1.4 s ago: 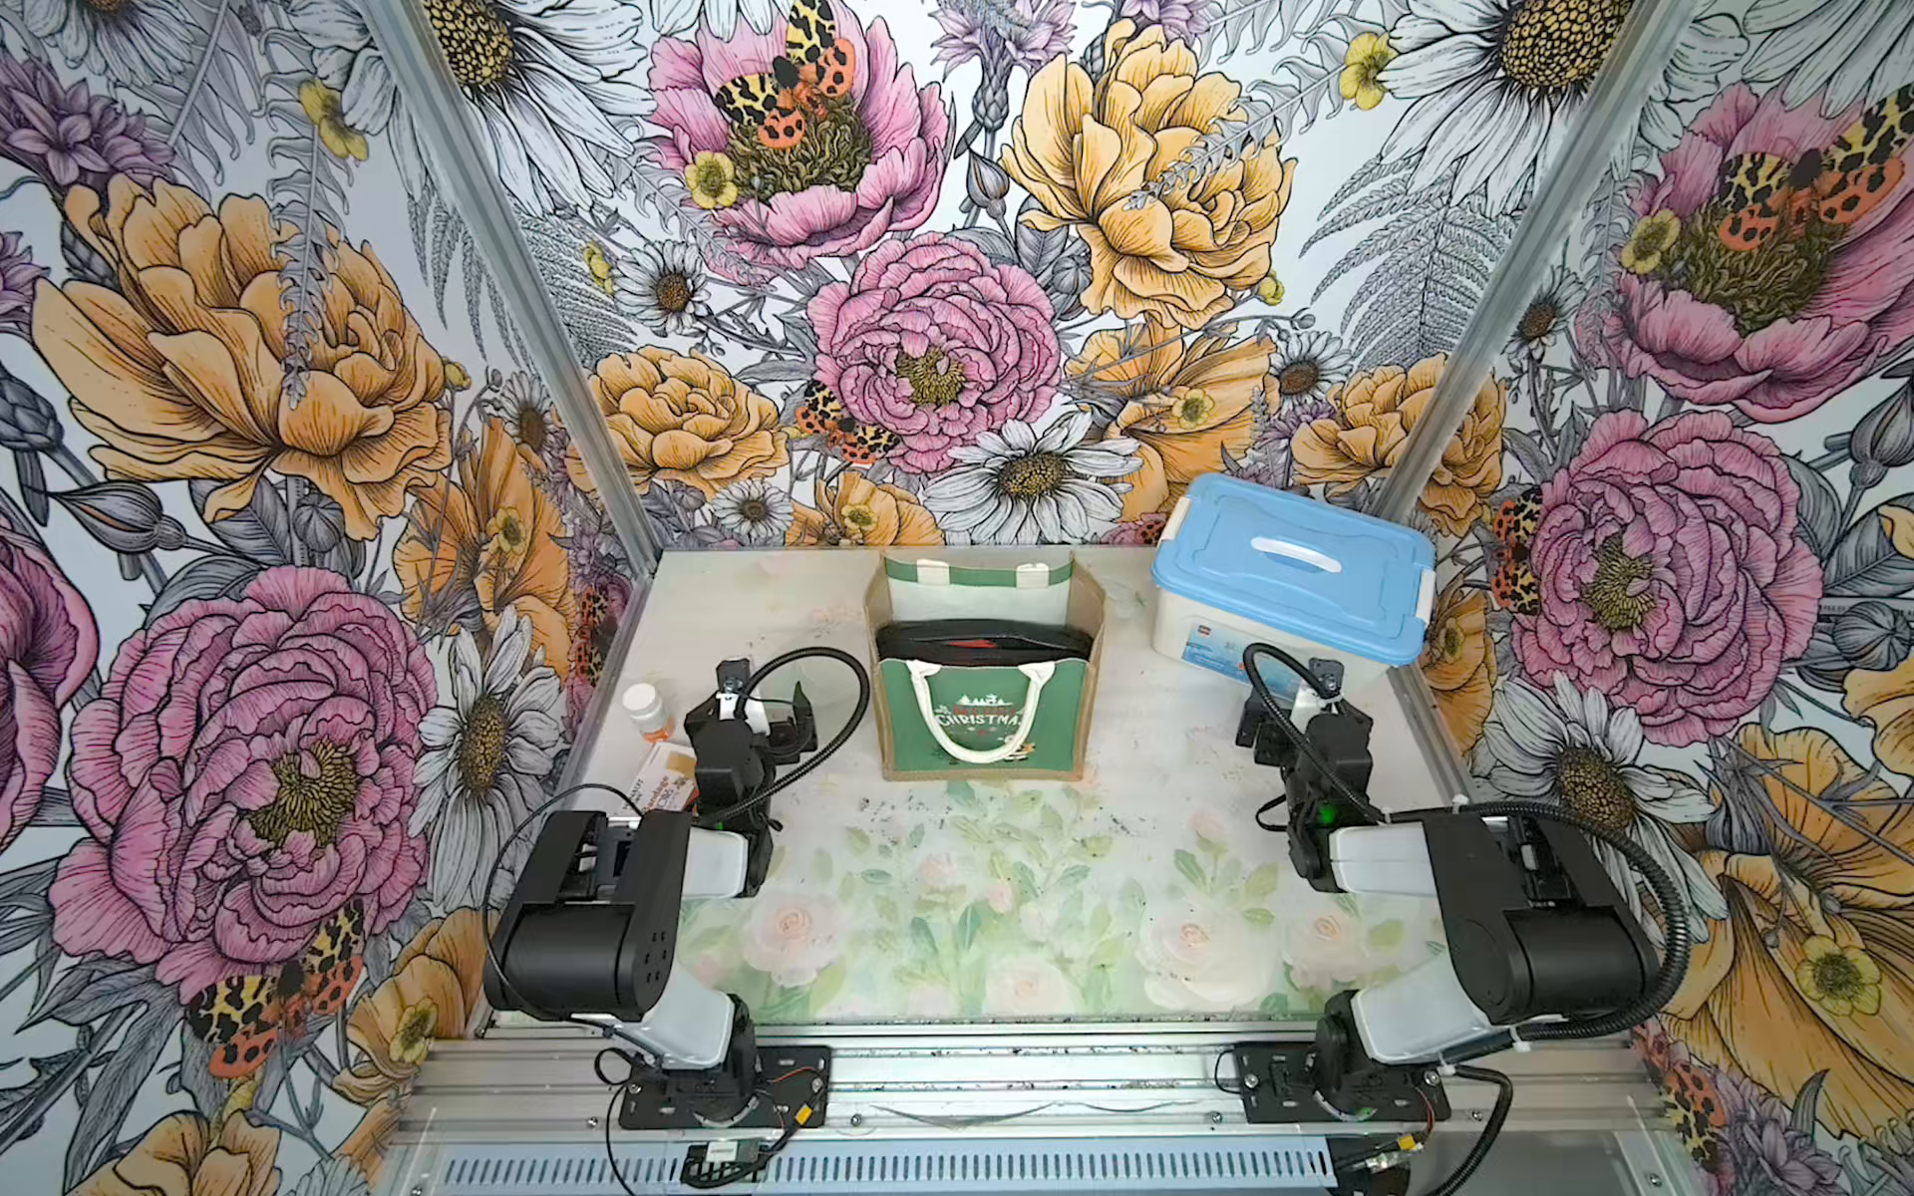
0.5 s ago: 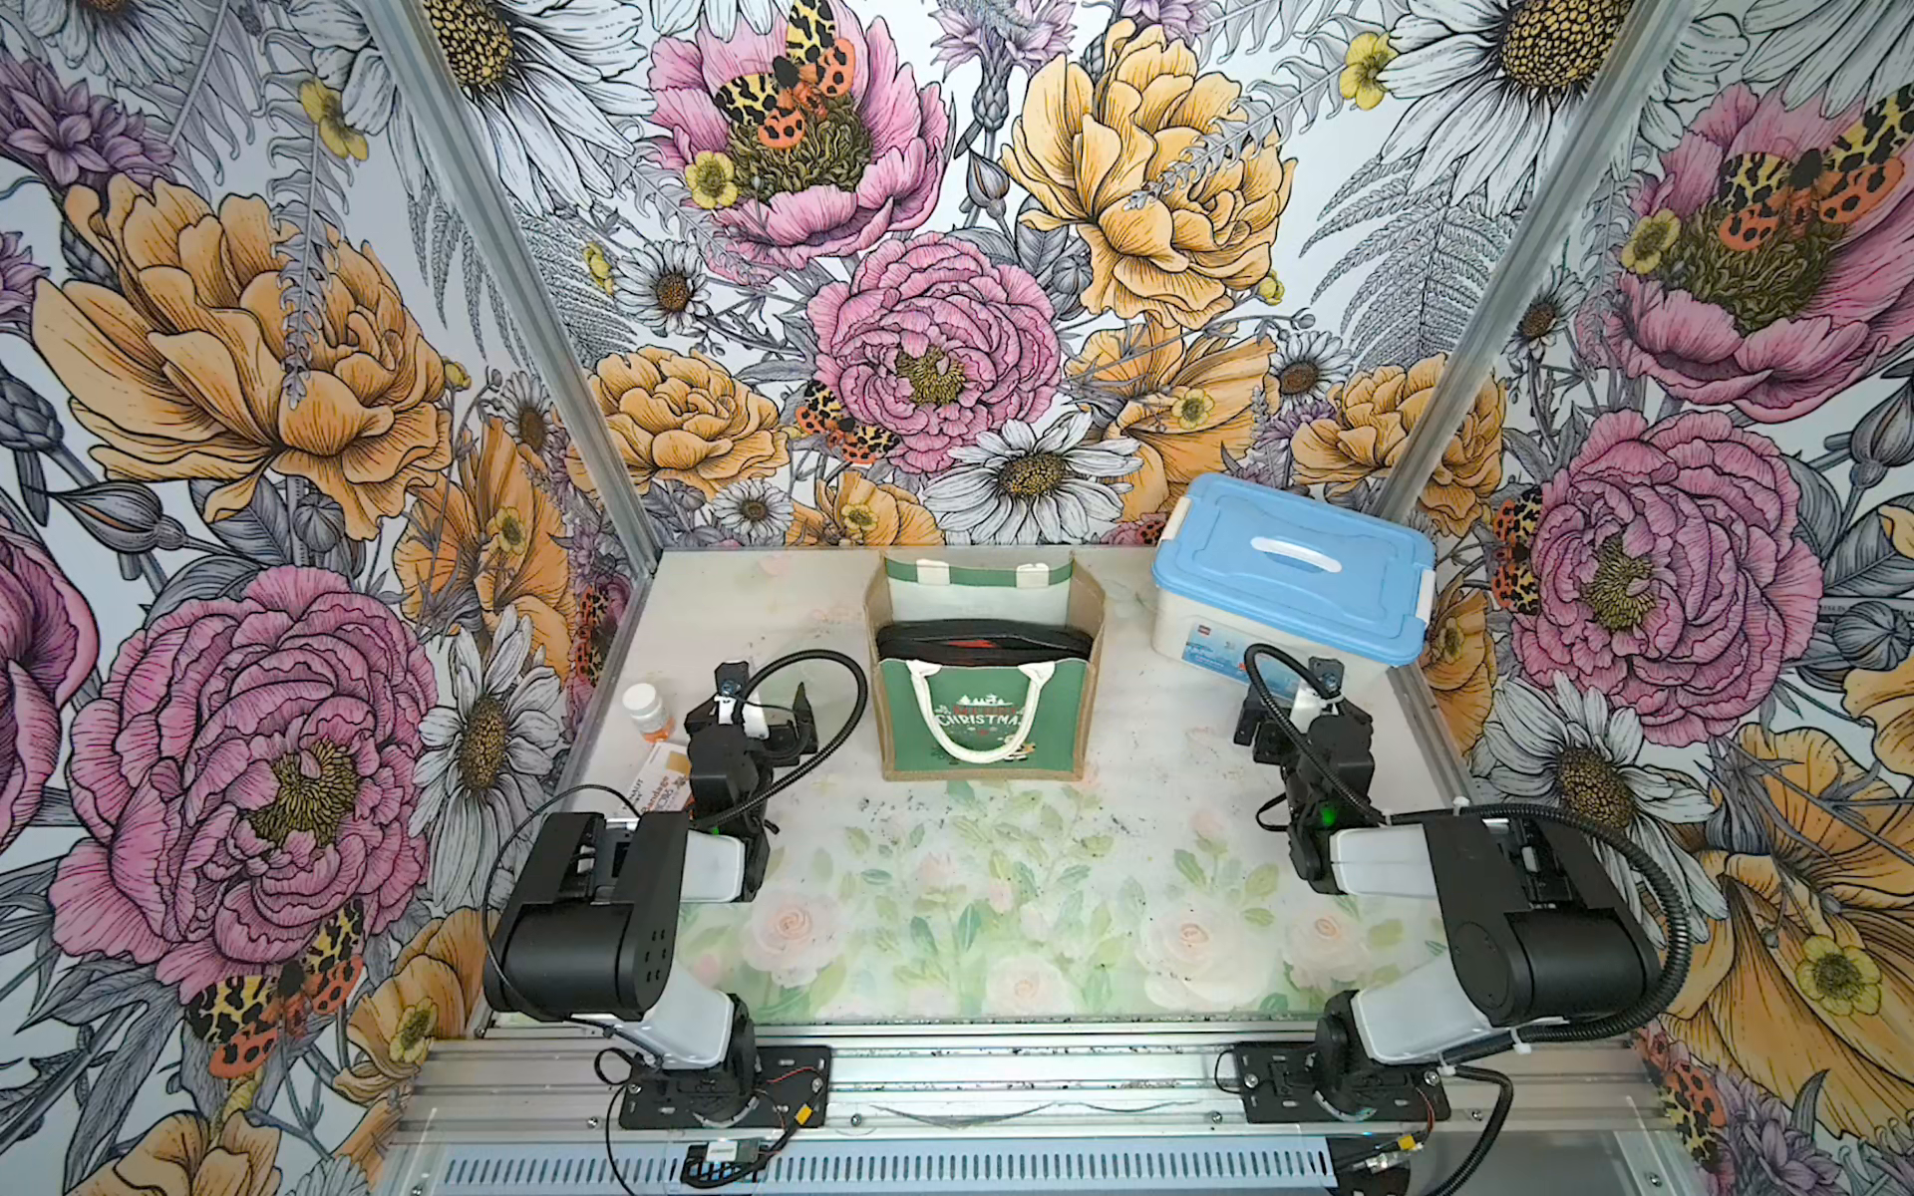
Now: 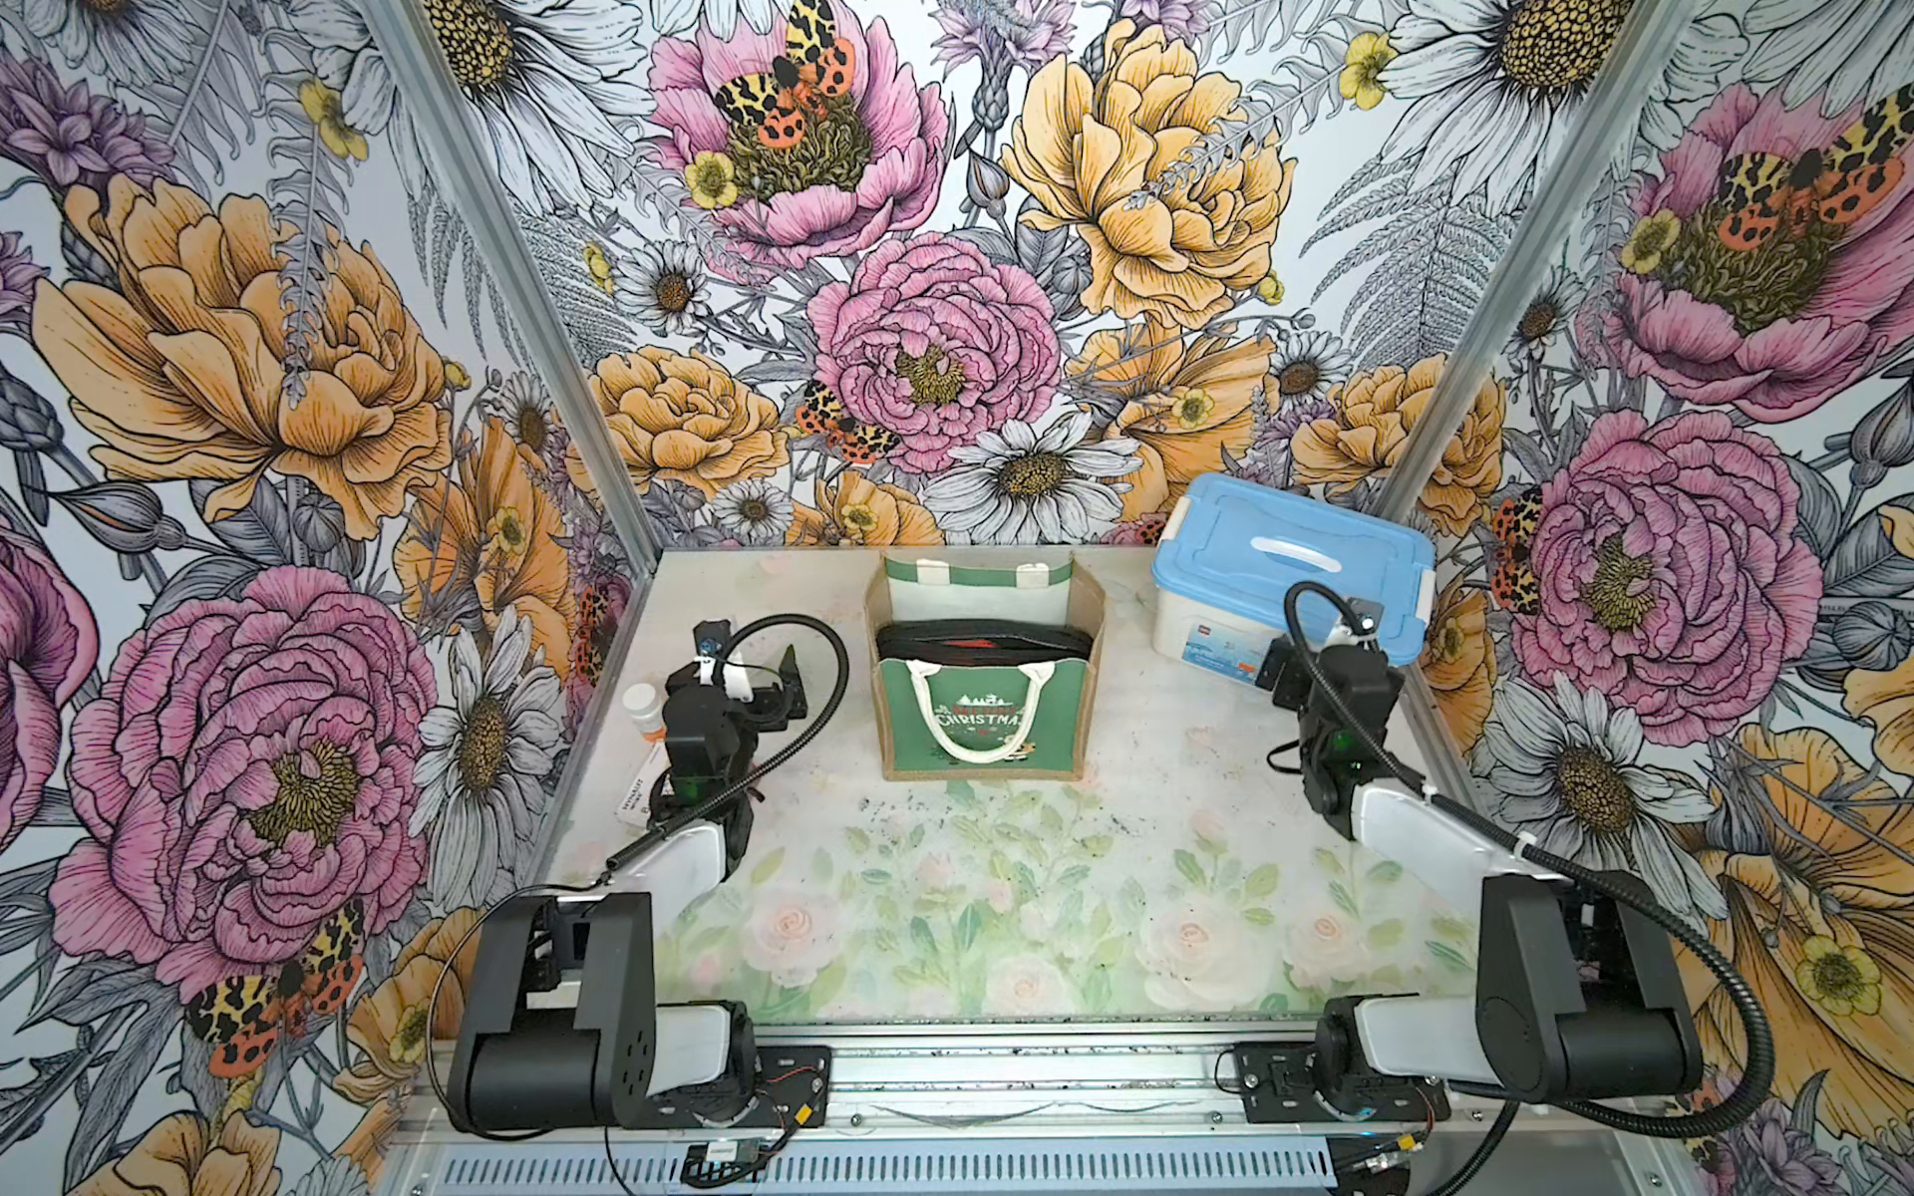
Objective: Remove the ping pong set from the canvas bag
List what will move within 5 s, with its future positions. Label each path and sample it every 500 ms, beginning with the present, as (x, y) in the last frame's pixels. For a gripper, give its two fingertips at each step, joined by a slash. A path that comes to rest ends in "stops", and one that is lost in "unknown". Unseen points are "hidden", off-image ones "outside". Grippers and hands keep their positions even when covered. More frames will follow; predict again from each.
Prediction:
robot's left gripper: (713, 655)/(790, 651) (715, 595)/(786, 592) (789, 584)/(855, 587) (837, 606)/(897, 607) (864, 621)/(901, 621) (872, 613)/(874, 613) (873, 589)/(874, 589) (863, 602)/(864, 603) stops
robot's right gripper: (1287, 639)/(1367, 662) (1280, 562)/(1358, 590) (1121, 508)/(1186, 504) (1013, 565)/(1051, 549) (1000, 610)/(1035, 594) (1001, 629)/(1038, 612) (963, 670)/(999, 648) (944, 682)/(988, 650) (948, 637)/(993, 605) stops

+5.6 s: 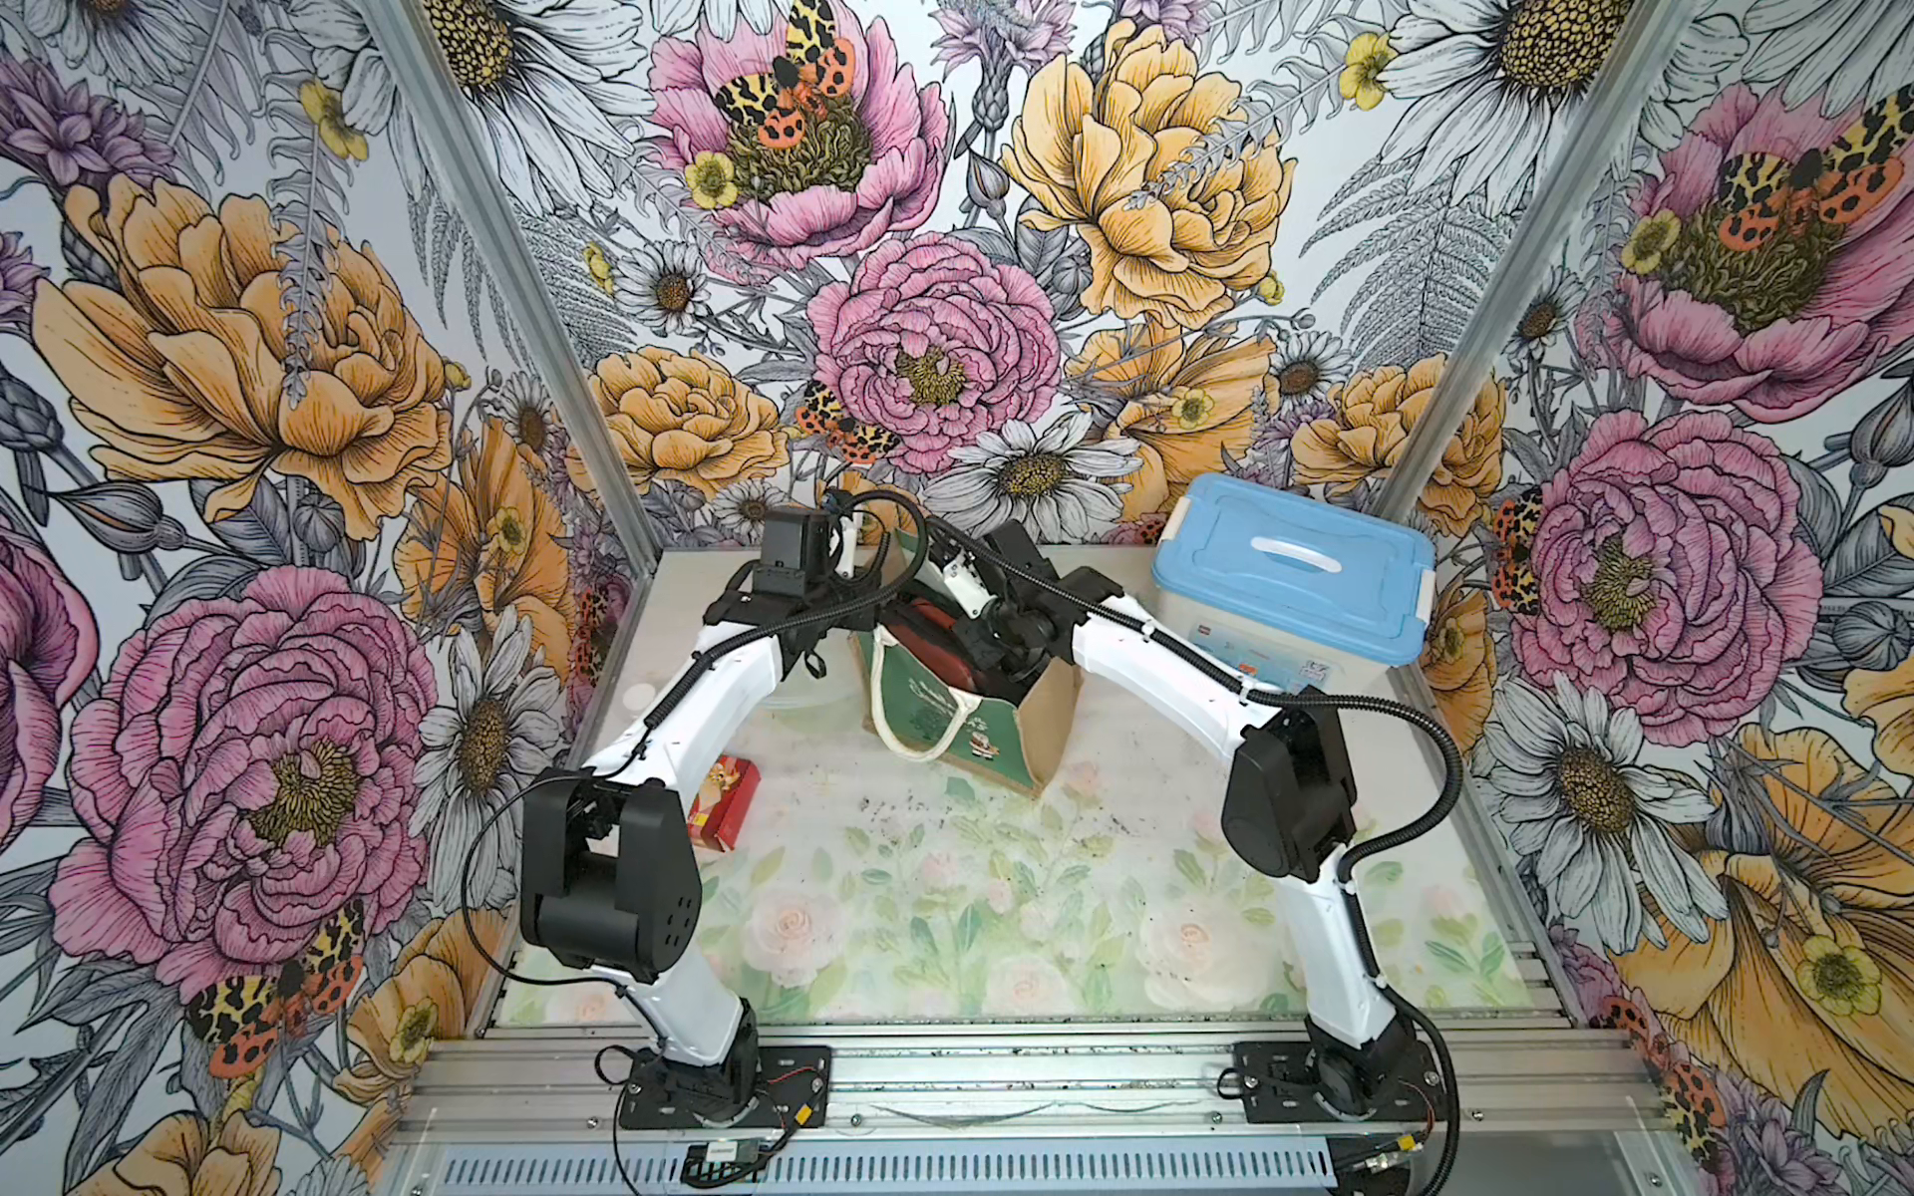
green canvas bag: (975, 673) (975, 670) (975, 667) (963, 658) (957, 646) stops
ping pong paddles in black case: (972, 652) (975, 634) (993, 598) (1050, 502) (1145, 580) (1175, 762) (1105, 832) (1038, 846) (993, 855) (963, 861) (967, 865)
robot's right gripper: (970, 627)/(972, 626) (983, 606)/(985, 604) (996, 561)/(999, 559) (1067, 467)/(1071, 465) (1164, 540)/(1167, 538) (1191, 716)/(1195, 716) (1136, 786)/(1138, 787) (1076, 799)/(1078, 800) (1034, 811)/(1036, 812) (1003, 813)/(1011, 816) (1001, 800)/(1023, 808)

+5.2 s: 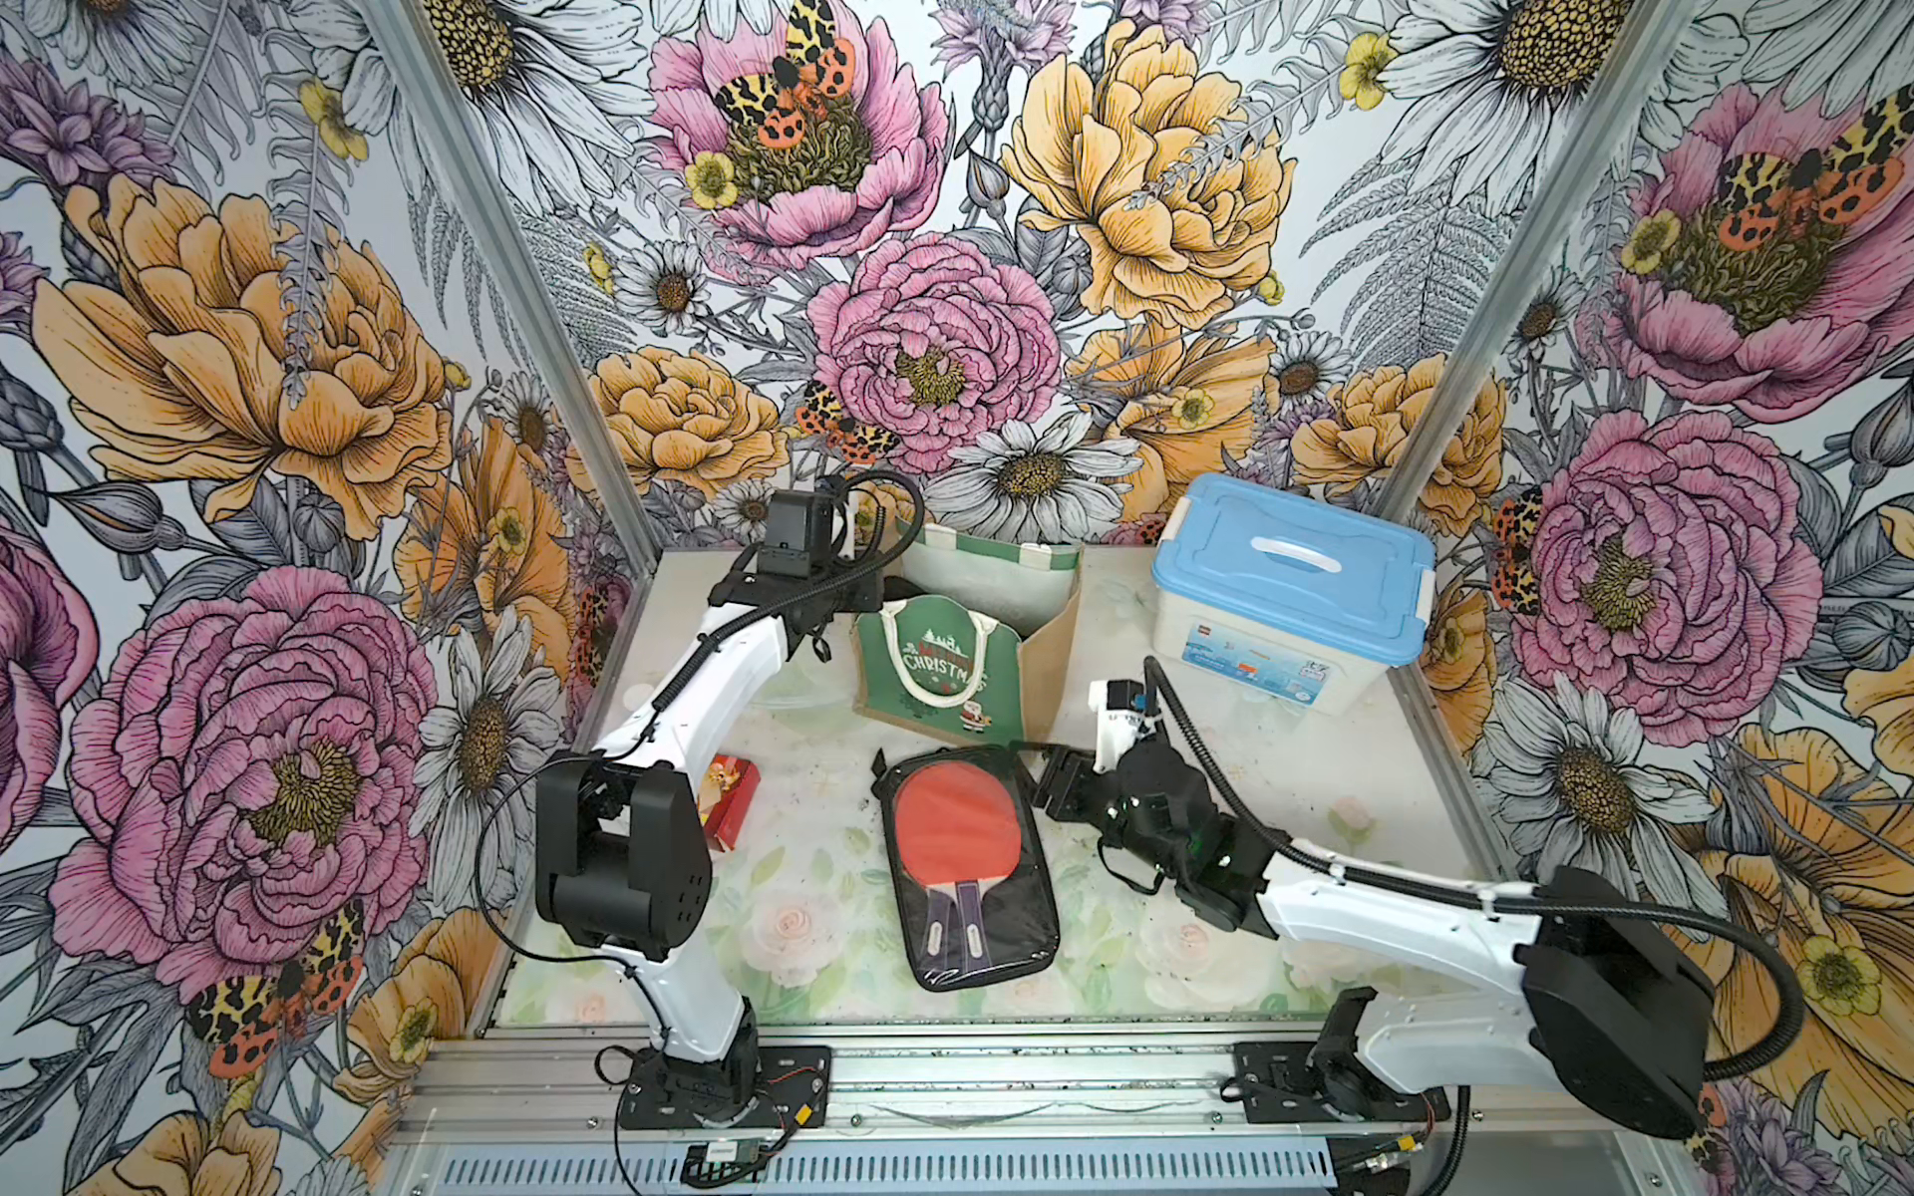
ping pong paddles in black case: (960, 640) (962, 644) (960, 650) (960, 652) (962, 650) (965, 647) (968, 644) (972, 642) (975, 637) (976, 601) (977, 565)
robot's right gripper: (1012, 746)/(1043, 752) (1006, 575)/(1047, 571) (982, 604)/(1018, 598) (962, 648)/(1000, 633) (953, 648)/(1001, 625) (946, 623)/(994, 597) (944, 607)/(986, 585) (957, 621)/(970, 612) (970, 617)/(971, 615) (990, 594)/(992, 593) (998, 552)/(999, 551)

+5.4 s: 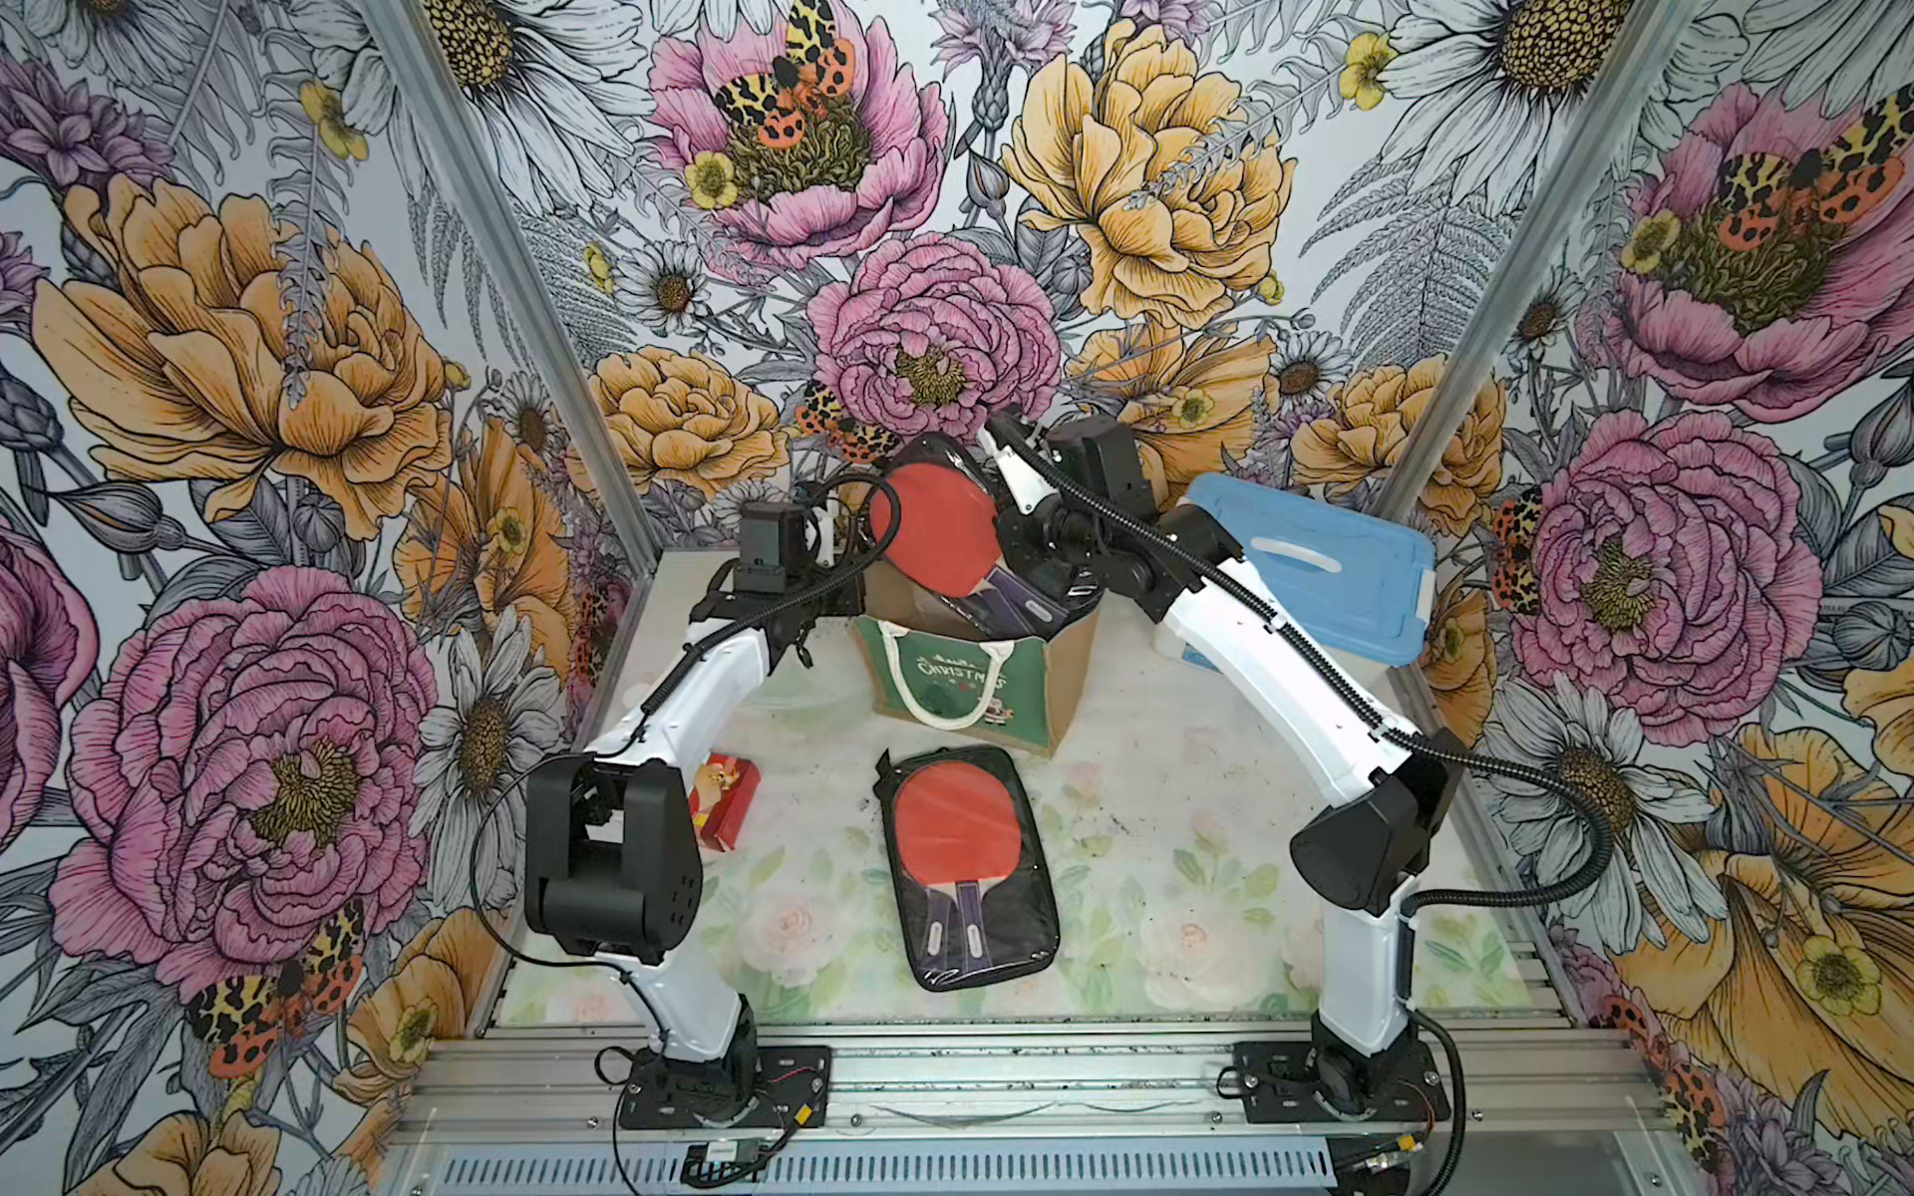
ping pong paddles in black case: (978, 538) (971, 607) (969, 634) (966, 638) (966, 648) (963, 634) (970, 630) (977, 626) (973, 602) (990, 561) (1082, 461)
robot's right gripper: (1001, 504)/(1003, 503) (1045, 420)/(1047, 419) (970, 561)/(981, 554) (966, 653)/(1009, 618) (957, 635)/(1017, 591) (958, 588)/(1019, 552) (958, 629)/(1005, 592) (983, 613)/(984, 612) (980, 578)/(982, 576) (1008, 526)/(1009, 525) (1126, 434)/(1128, 433)

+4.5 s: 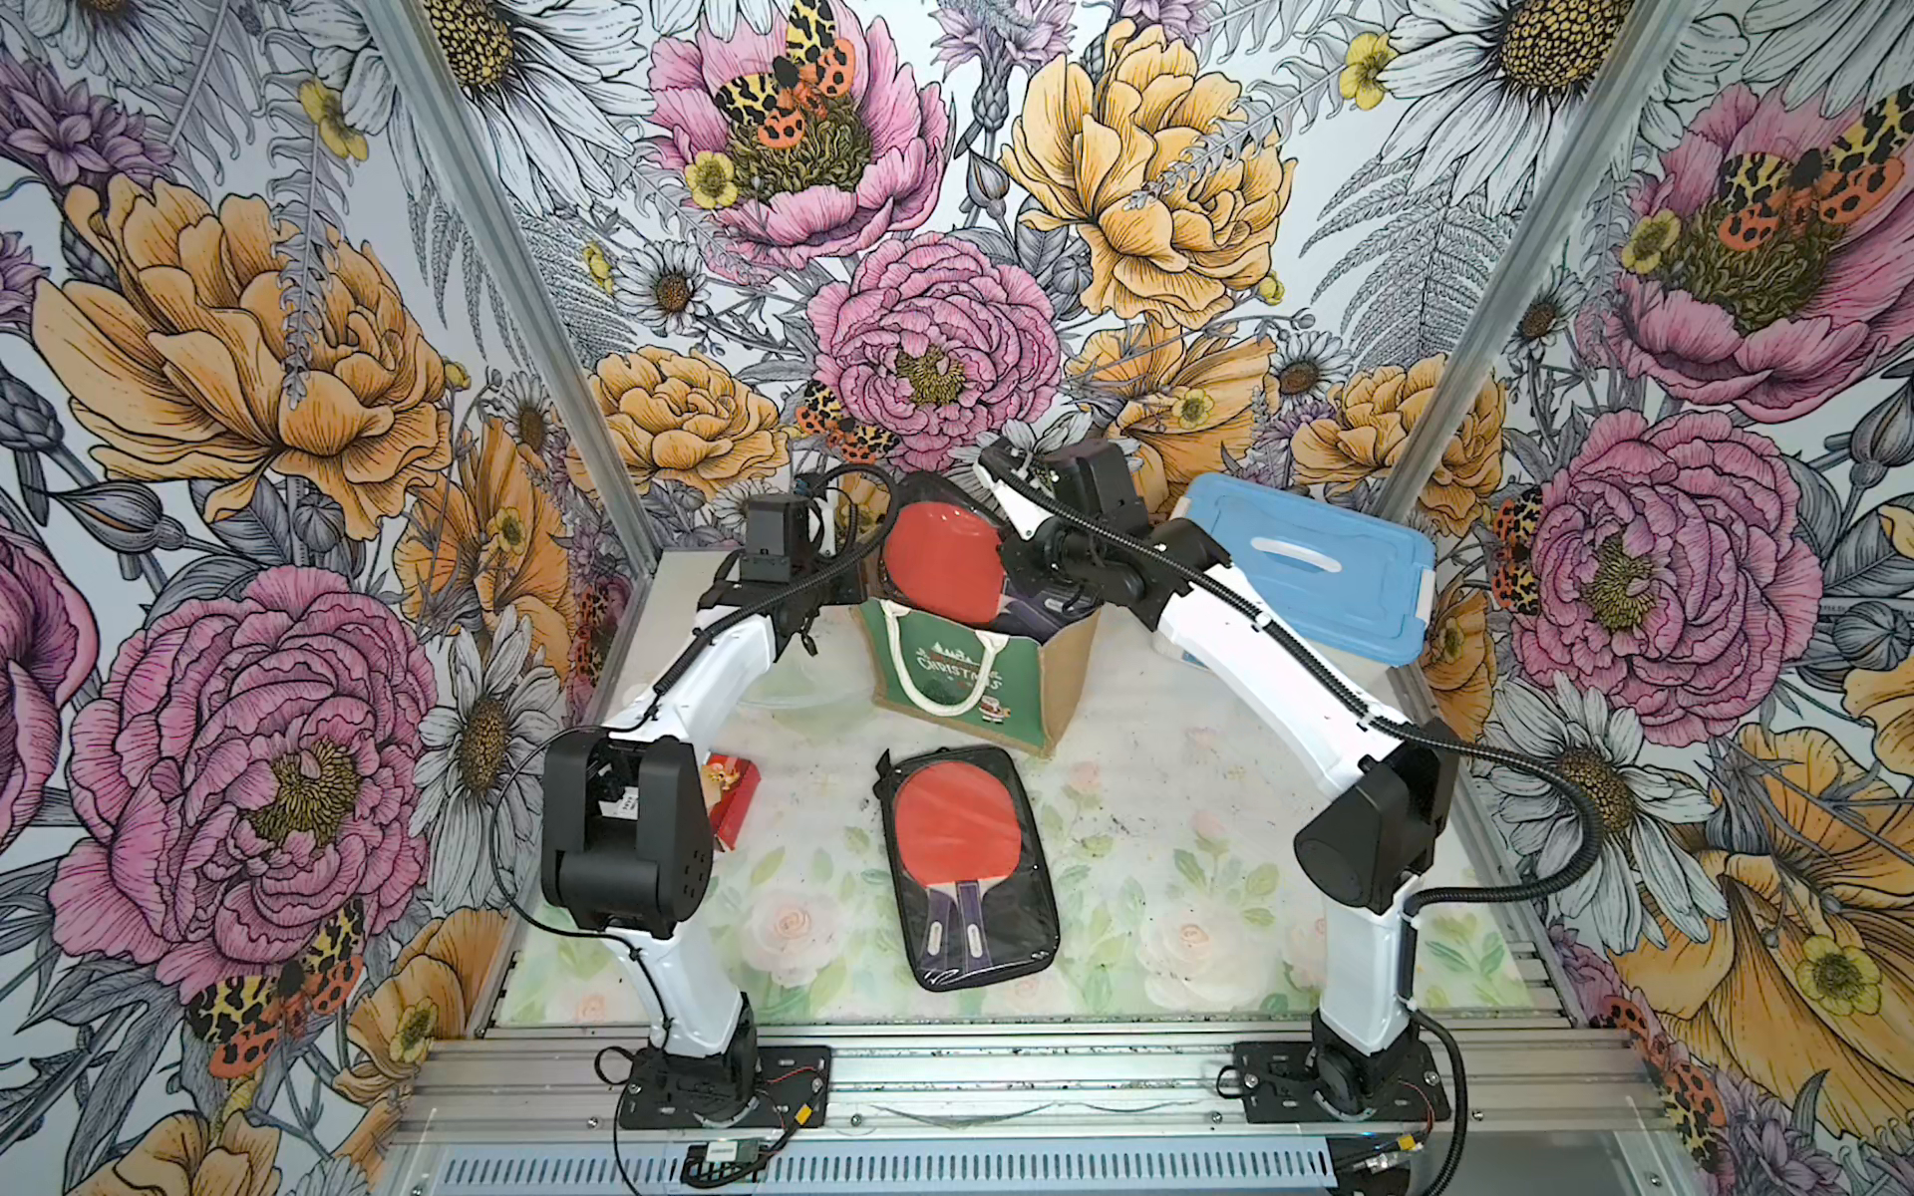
green canvas bag: (975, 640) (970, 627) (965, 611) stops
ping pong paddles in black case: (984, 568) (1076, 468) (1150, 586) (1176, 753) (1157, 814) (1140, 826) (1124, 834) stops
robot's left gripper: (857, 562)/(857, 562) (855, 562)/(856, 562) (854, 556)/(855, 556) (855, 556)/(856, 556) (853, 556)/(865, 555) (851, 551)/(870, 549) (845, 538)/(870, 537) (777, 521)/(843, 524) (735, 682)/(809, 676) (725, 706)/(796, 699) (723, 694)/(795, 687)
robot's right gripper: (1004, 532)/(1006, 531) (1116, 435)/(1118, 434) (1193, 573)/(1195, 572) (1208, 726)/(1210, 726) (1197, 790)/(1199, 791) (1174, 800)/(1176, 801) (1162, 780)/(1191, 795) (1166, 685)/(1241, 705) (1235, 670)/(1319, 689) (1247, 724)/(1330, 730) (1247, 715)/(1329, 720)

